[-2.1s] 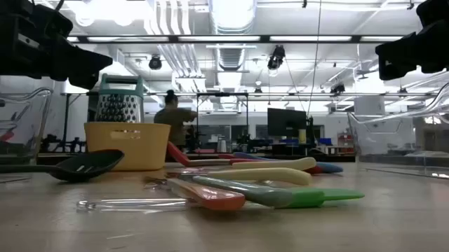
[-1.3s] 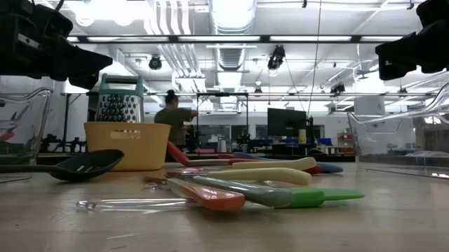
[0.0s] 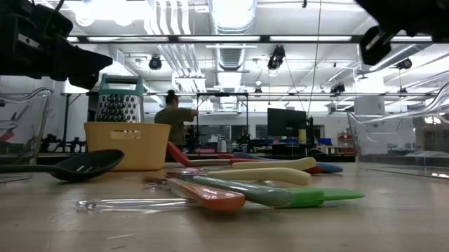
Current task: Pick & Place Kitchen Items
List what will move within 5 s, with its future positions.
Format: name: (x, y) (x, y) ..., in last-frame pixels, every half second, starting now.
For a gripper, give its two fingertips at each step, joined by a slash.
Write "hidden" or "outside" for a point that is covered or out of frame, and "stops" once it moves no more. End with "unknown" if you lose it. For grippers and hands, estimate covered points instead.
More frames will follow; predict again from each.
cream-handled knife 1: (241, 165) (241, 165) (241, 165) (241, 165) (240, 162) (238, 159) (225, 146) (207, 120) (203, 81) (201, 43) hidden
robot's left gripper: (109, 69)/(108, 68) (109, 69)/(108, 68) (109, 69)/(108, 68) (109, 69)/(108, 68) (109, 70)/(108, 70) (109, 70)/(108, 70) (109, 70)/(108, 70) (110, 70)/(109, 70) (105, 14)/(103, 12) (109, 18)/(101, 11) (126, 23)/(114, 9)
robot's right gripper: outside (275, 42)/(275, 42) (260, 112)/(262, 114) (258, 151)/(260, 147) (261, 183)/(262, 177) (260, 172)/(261, 170) (248, 160)/(249, 158) (220, 128)/(222, 128) (228, 101)/(229, 101) (212, 23)/(214, 27) outside

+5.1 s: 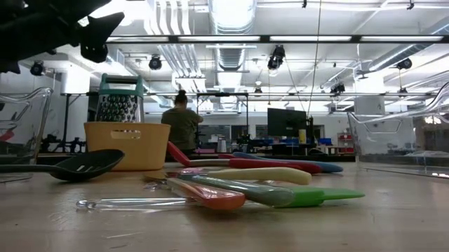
cream-handled knife 1: hidden hidden hidden hidden hidden hidden hidden (169, 31) (143, 61) (133, 87) (138, 105)
robot's left gripper: (129, 20)/(118, 5) (154, 2)/outside outside outside outside outside outside (176, 12)/(175, 8) (140, 66)/(142, 63) (135, 90)/(137, 88) (143, 104)/(145, 101)
robot's right gripper: outside outside outside outside outside outside outside (189, 11)/(195, 16) (208, 41)/(213, 45) (215, 54)/(218, 56) (216, 54)/(218, 55)

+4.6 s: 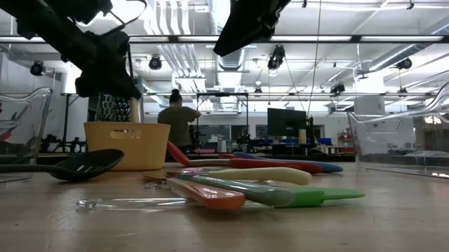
cream-handled knife 1: (133, 91) (139, 109) hidden hidden hidden hidden hidden hidden hidden hidden hidden
robot's left gripper: (136, 94)/(137, 92) (143, 110)/(145, 107) (140, 122)/(144, 118) (144, 108)/(147, 102) (168, 35)/(165, 22) outside outside stops
robot's right gripper: (215, 54)/(218, 56) (216, 53)/(218, 55) (216, 54)/(218, 55) (221, 59)/(224, 61) (244, 95)/(245, 99) (234, 128)/(236, 130) (228, 149)/(232, 149) (222, 157)/(228, 156) (226, 164)/(232, 162) (234, 180)/(238, 177) (238, 184)/(239, 182)

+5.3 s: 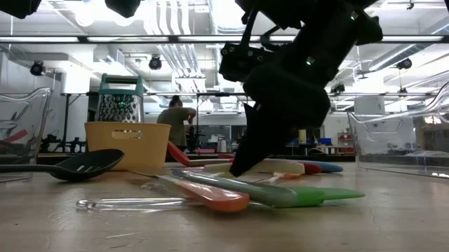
cream-handled knife 2: (228, 167) (227, 115) (234, 51) (230, 16) (222, 8) (219, 8) (219, 5) (217, 6) (205, 17) (172, 50) (134, 91)
orange-handled knife: (195, 190) (185, 190) (178, 190) stops
robot's left gripper: outside outside outside outside (197, 10)/outside (202, 8)/outside (204, 10)/outside (207, 0)/outside (206, 2)/outside (155, 49)/(157, 48) (138, 96)/(140, 95)
robot's right gripper: (233, 174)/(234, 173) (236, 125)/(238, 123) (240, 55)/(244, 54) (225, 16)/(230, 15) (217, 19)/(221, 18) (215, 15)/(220, 15) (209, 7)/(214, 7) (206, 5)/(210, 6) (206, 12)/(213, 12) (223, 41)/(232, 40) (230, 50)/(236, 49)

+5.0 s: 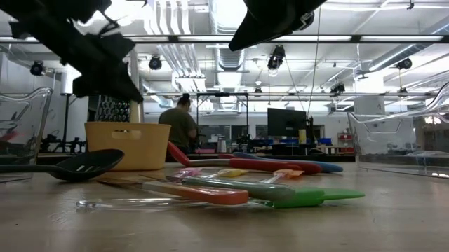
cream-handled knife 2: (134, 91) (134, 113) (138, 124) hidden hidden hidden hidden hidden hidden hidden hidden
robot's left gripper: (138, 96)/(140, 95) (136, 118)/(138, 117) (134, 120)/(137, 118) (136, 116)/(142, 111) (154, 74)/(156, 63) outside outside outside outside stops
robot's right gripper: (230, 50)/(236, 49) (230, 51)/(233, 51) (230, 52)/(234, 51) (231, 55)/(236, 54) (235, 66)/(242, 64) (236, 68)/(243, 67) (238, 76)/(241, 76) (238, 89)/(240, 91) (218, 104)/(227, 116) (181, 152)/(197, 155) (195, 178)/(208, 176)

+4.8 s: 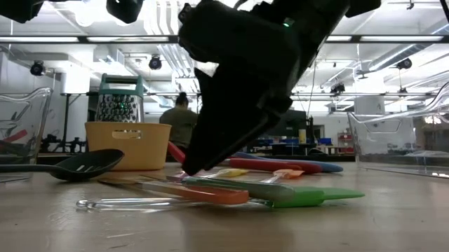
gray-green-handled knife: (226, 186) (229, 185) (231, 184) (241, 182) (247, 181) (244, 177) (239, 170) (229, 158) (196, 104) (157, 89) (140, 102)
green spatula with clear handle: (222, 201) (221, 201) (221, 201) (219, 201) (219, 201) (216, 202) (210, 204) (206, 206) stops
robot's right gripper: (190, 174)/(205, 171) (201, 182)/(212, 180) (208, 189)/(213, 187) (210, 164)/(211, 165) (217, 164)/(230, 168) (224, 192)/(236, 192) (229, 189)/(231, 189) (226, 163)/(228, 163) (177, 104)/(180, 105) (145, 82)/(148, 85) (136, 93)/(138, 97)

